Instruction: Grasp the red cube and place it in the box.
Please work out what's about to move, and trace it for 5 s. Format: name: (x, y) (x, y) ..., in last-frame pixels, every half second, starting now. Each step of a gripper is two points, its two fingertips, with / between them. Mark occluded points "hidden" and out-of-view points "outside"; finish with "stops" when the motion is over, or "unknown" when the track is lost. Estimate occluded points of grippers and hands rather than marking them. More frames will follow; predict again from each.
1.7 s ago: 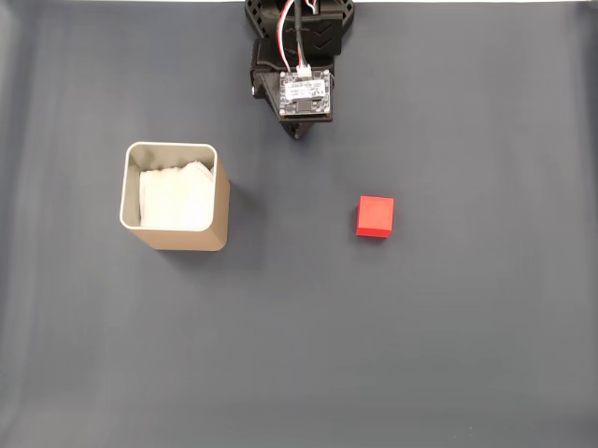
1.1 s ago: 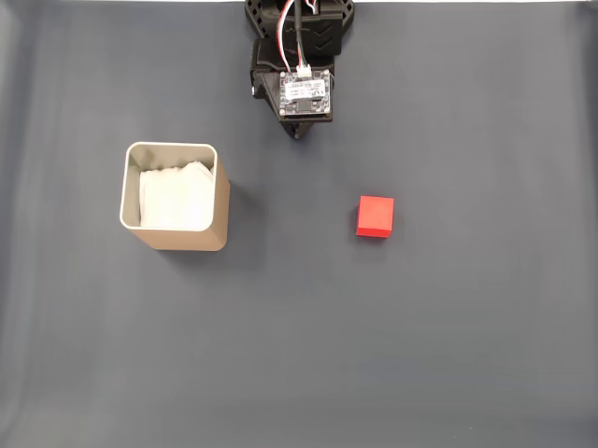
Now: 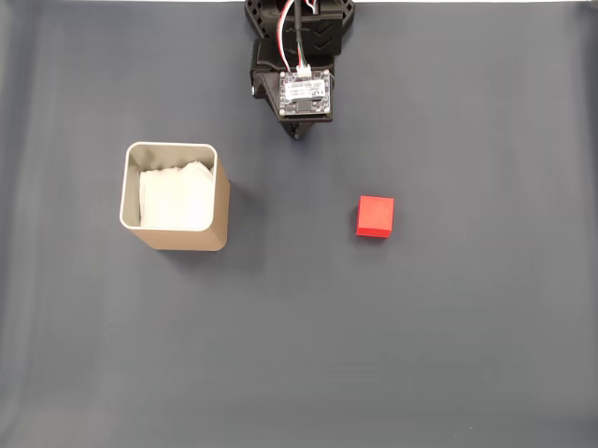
black robot gripper: (294, 138)/(298, 138) (294, 140)/(298, 140) (293, 142)/(298, 142) (293, 157)/(298, 157) (292, 175)/(299, 176) (337, 158)/(345, 159) (365, 146)/(372, 147) (379, 164)/(396, 162) (365, 196)/(427, 184) (354, 215)/(436, 198) (347, 225)/(430, 207)

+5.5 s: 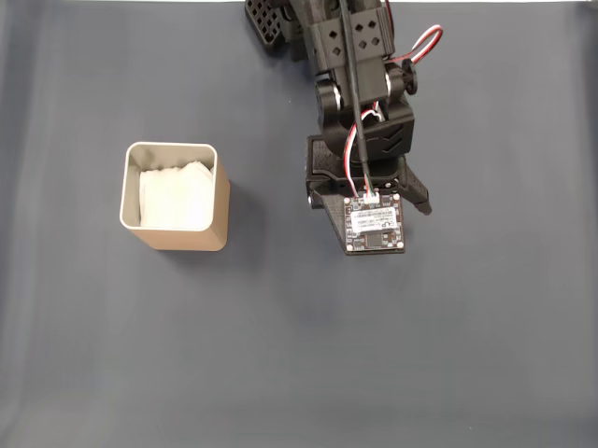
red cube: hidden (375, 217) (375, 217) (375, 217) (369, 217) hidden hidden hidden hidden (197, 172) (168, 169)
black robot gripper: (349, 228)/(428, 213) (349, 229)/(428, 217) (348, 228)/(415, 220) (348, 226)/(401, 223) (348, 226)/(386, 224) (339, 217)/(379, 215) (330, 207)/(372, 206) (309, 197)/(353, 198) (243, 183)/(289, 191) (177, 169)/(225, 185) (147, 162)/(196, 183)

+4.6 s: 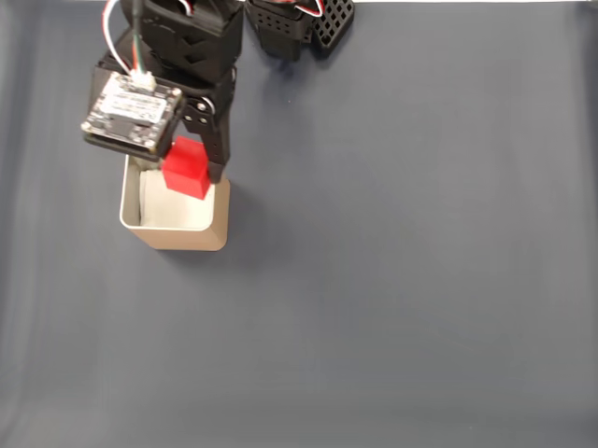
red cube: (187, 168) (162, 170) (159, 182) (158, 184) (157, 186) (156, 183) (156, 177) (172, 175) (182, 193) (183, 202) (183, 202)
black robot gripper: (165, 165)/(214, 182) (142, 161)/(190, 185) (138, 172)/(187, 197) (138, 173)/(185, 200) (137, 174)/(183, 203) (137, 170)/(182, 199) (138, 163)/(182, 193) (141, 155)/(193, 188) (136, 156)/(215, 199) (135, 161)/(200, 197) (138, 168)/(165, 184)

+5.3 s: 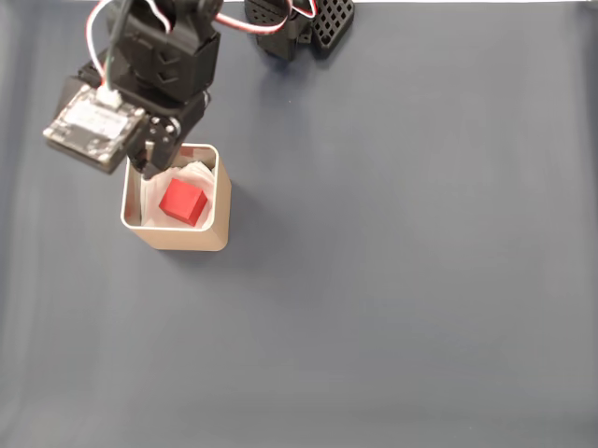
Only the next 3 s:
black robot gripper: (139, 172)/(146, 177) (217, 173)/(224, 177) (282, 169)/(290, 171) (296, 146)/(301, 146) (297, 134)/(301, 134) (292, 138)/(297, 138) (292, 139)/(296, 139)

